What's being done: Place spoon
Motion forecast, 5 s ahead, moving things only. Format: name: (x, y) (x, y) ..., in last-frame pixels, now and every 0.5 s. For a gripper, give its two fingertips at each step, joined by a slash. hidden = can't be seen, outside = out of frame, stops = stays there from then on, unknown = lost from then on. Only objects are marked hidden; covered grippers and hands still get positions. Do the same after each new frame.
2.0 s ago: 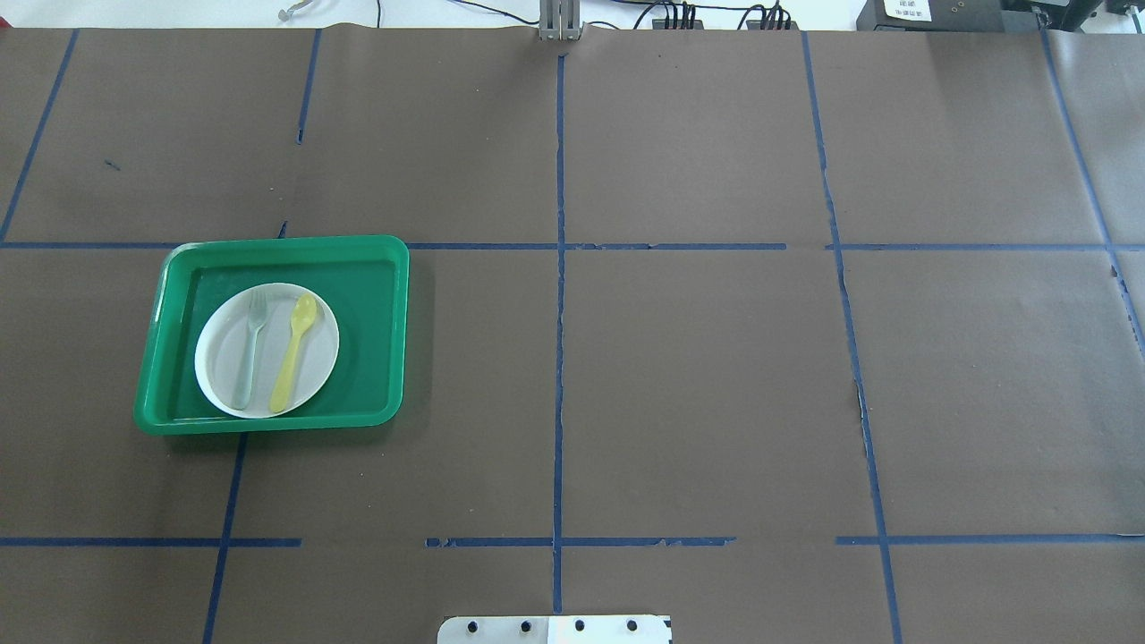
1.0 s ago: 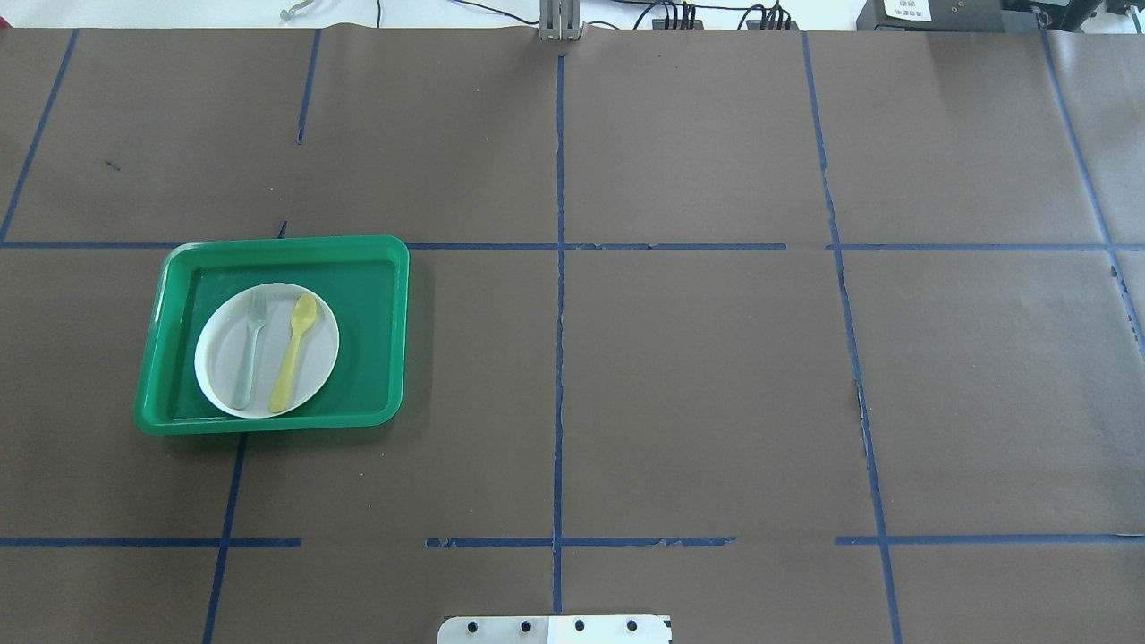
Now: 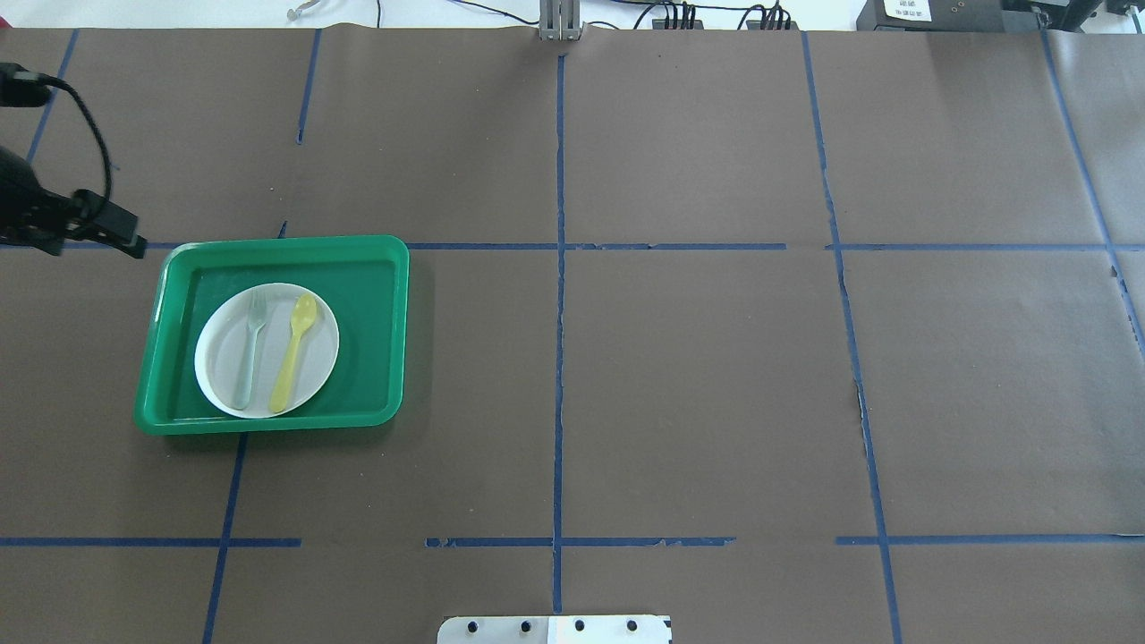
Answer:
yellow plastic spoon: (293, 352) (293, 352) (293, 352) (293, 352) (293, 352) (293, 352) (293, 352) (293, 352) (294, 351) (284, 346) (254, 315)
robot's left gripper: (57, 248)/(134, 251) (205, 299)/(278, 301) (247, 319)/(311, 323) (259, 332)/(312, 335) (270, 339)/(314, 342) (275, 340)/(312, 343) (278, 341)/(310, 343) (283, 347)/(311, 349) (293, 352)/(303, 353) (290, 348)/(295, 349) (249, 312)/(256, 313)

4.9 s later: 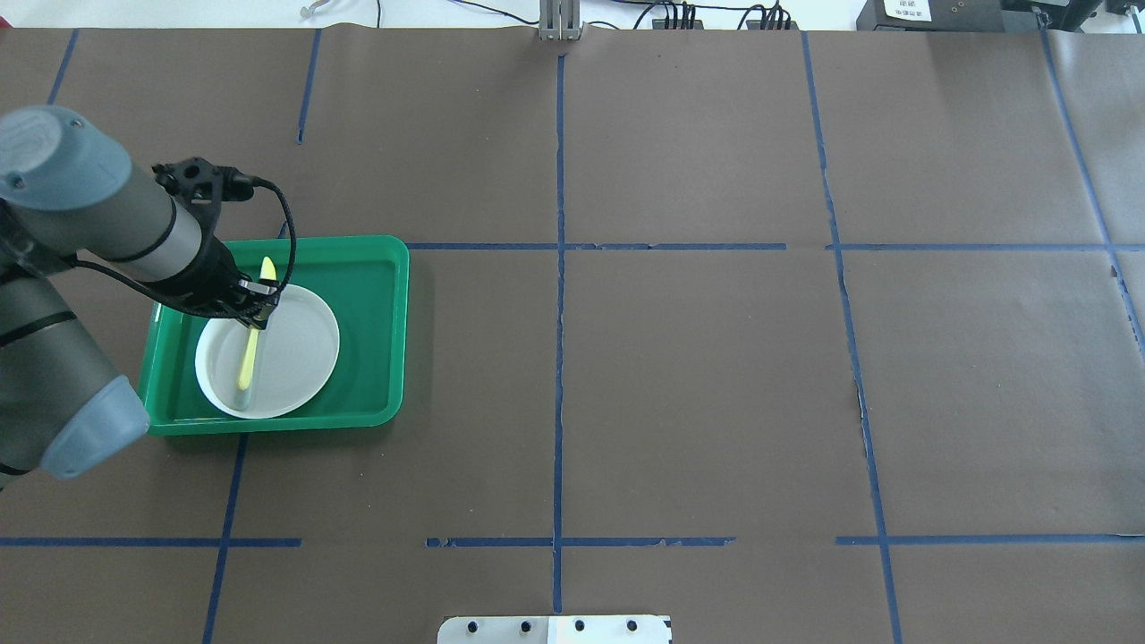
yellow plastic spoon: (256, 322) (262, 294) (342, 312) (350, 318) (358, 325) (366, 332) (379, 333) stops
robot's left gripper: (260, 326)/(266, 326) (261, 290)/(268, 290) (340, 312)/(346, 310) (363, 335)/(369, 335) (362, 337)/(368, 336) (361, 330)/(369, 329) (345, 326)/(382, 322) (318, 288)/(375, 280) (195, 195)/(267, 194) outside/(65, 198) outside

